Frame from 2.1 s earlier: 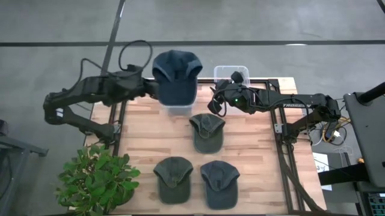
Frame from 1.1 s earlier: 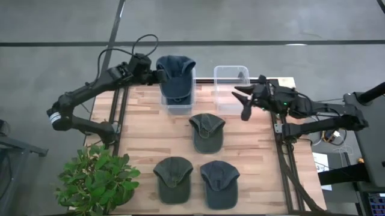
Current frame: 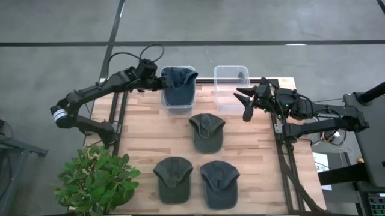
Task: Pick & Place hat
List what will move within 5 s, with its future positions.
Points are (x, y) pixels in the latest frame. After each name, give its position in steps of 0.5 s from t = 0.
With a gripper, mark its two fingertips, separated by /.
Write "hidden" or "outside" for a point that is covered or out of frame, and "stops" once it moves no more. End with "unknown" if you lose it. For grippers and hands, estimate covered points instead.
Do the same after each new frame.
robot's left gripper: (165, 85)/(166, 85) (165, 85)/(166, 85) (165, 85)/(165, 84) (162, 85)/(167, 84) (160, 78)/(164, 77) (166, 91)/(169, 92) (167, 101)/(170, 103) (167, 102)/(170, 105) stops
robot's right gripper: (234, 94)/(236, 90) (234, 94)/(236, 90) (234, 94)/(236, 90) (234, 94)/(236, 90) (234, 94)/(236, 90) (232, 99)/(233, 95) (235, 133)/(234, 129) (241, 162)/(241, 159) (246, 182)/(247, 179) (244, 182)/(246, 180) (244, 186)/(248, 181)

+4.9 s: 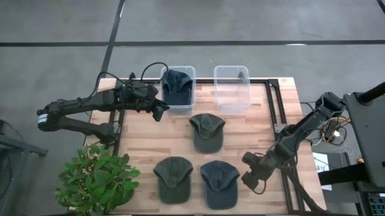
blue baseball cap: (220, 184) (220, 184) (220, 184) (220, 184) (218, 180) (229, 140) (231, 98) (219, 83) (213, 78) (208, 78) (201, 79)
robot's left gripper: (166, 104)/(169, 107) (166, 104)/(169, 107) (166, 104)/(169, 107) (166, 104)/(169, 107) (166, 104)/(169, 107) (168, 103)/(170, 106) (177, 92)/(179, 96) (187, 90)/(188, 96) (190, 88)/(192, 93) (190, 83)/(193, 89) (190, 80)/(193, 85)
robot's right gripper: (244, 184)/(247, 180) (241, 193)/(245, 188) (236, 191)/(240, 185) (230, 192)/(234, 187) (230, 189)/(230, 189) (234, 151)/(235, 151) (238, 106)/(238, 106) (229, 93)/(229, 93) (226, 90)/(226, 90) (222, 90)/(222, 90) (212, 93)/(212, 93)

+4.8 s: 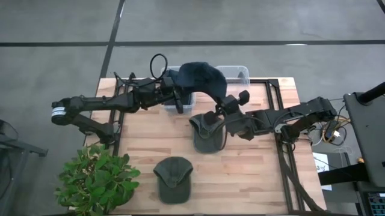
blue baseball cap: (202, 80) (200, 79) (190, 76) (181, 74) (174, 73) (176, 79) (181, 83) (182, 83) (182, 84) stops
robot's left gripper: (191, 83)/(194, 88) (191, 82)/(192, 83) (187, 77)/(187, 77) (172, 76)/(172, 76) (168, 82)/(168, 82) (167, 86)/(167, 86) (171, 88)/(171, 88) (173, 90)/(173, 90) (173, 89)/(173, 89) (172, 89)/(173, 89) (170, 91)/(174, 91)

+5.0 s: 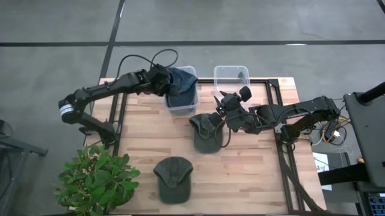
robot's left gripper: (170, 91)/(174, 91) (166, 76)/(171, 76) (164, 79)/(168, 80) (167, 87)/(172, 89) (166, 73)/(171, 74) (167, 88)/(171, 91) (169, 107)/(173, 110) (171, 109)/(175, 112) stops
robot's right gripper: (215, 96)/(220, 92) (215, 96)/(220, 92) (215, 96)/(220, 92) (215, 96)/(220, 92) (215, 97)/(219, 93) (221, 118)/(225, 114) (223, 133)/(228, 130) (221, 140)/(228, 136) (221, 139)/(228, 136) (219, 135)/(225, 133) (218, 136)/(224, 134)

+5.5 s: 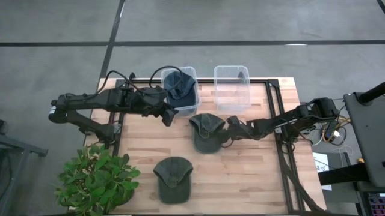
green baseball cap: (208, 133) (202, 136) (217, 118) (233, 89) (241, 71) (238, 72) (232, 78) (230, 83) (230, 84) (230, 90) (230, 93)
robot's left gripper: (174, 107)/(178, 110) (175, 107)/(178, 110) (175, 107)/(178, 110) (176, 106)/(179, 110) (184, 103)/(187, 108) (178, 100)/(180, 106) (175, 106)/(177, 111) stops
robot's right gripper: (218, 134)/(221, 133) (212, 138)/(212, 138) (222, 128)/(222, 128) (249, 95)/(249, 95) (256, 79)/(256, 79) (248, 75)/(248, 75) (243, 83)/(244, 83) (242, 86)/(242, 86) (241, 85)/(242, 85) (243, 88)/(246, 87) (246, 83)/(249, 82)

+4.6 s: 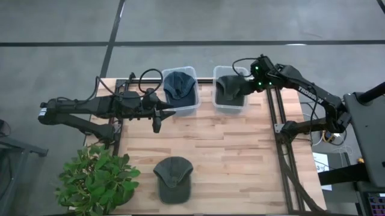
green baseball cap: (174, 179) (174, 179) (174, 179) (174, 179) (174, 179) (174, 179) (174, 179) (174, 179) (174, 179) (178, 173) (183, 151)
robot's left gripper: (173, 106)/(175, 111) (174, 111)/(175, 117) (175, 123)/(177, 128) (167, 154)/(170, 157) (156, 167)/(162, 168) (152, 174)/(158, 175) (156, 177)/(161, 177) (156, 182)/(162, 181) (159, 184)/(164, 183) (166, 178)/(166, 178) (175, 150)/(175, 150)
robot's right gripper: (245, 89)/(248, 89) (246, 84)/(249, 82) (261, 91)/(263, 90) (262, 92)/(263, 91) (261, 93)/(263, 91) (260, 89)/(261, 87) stops

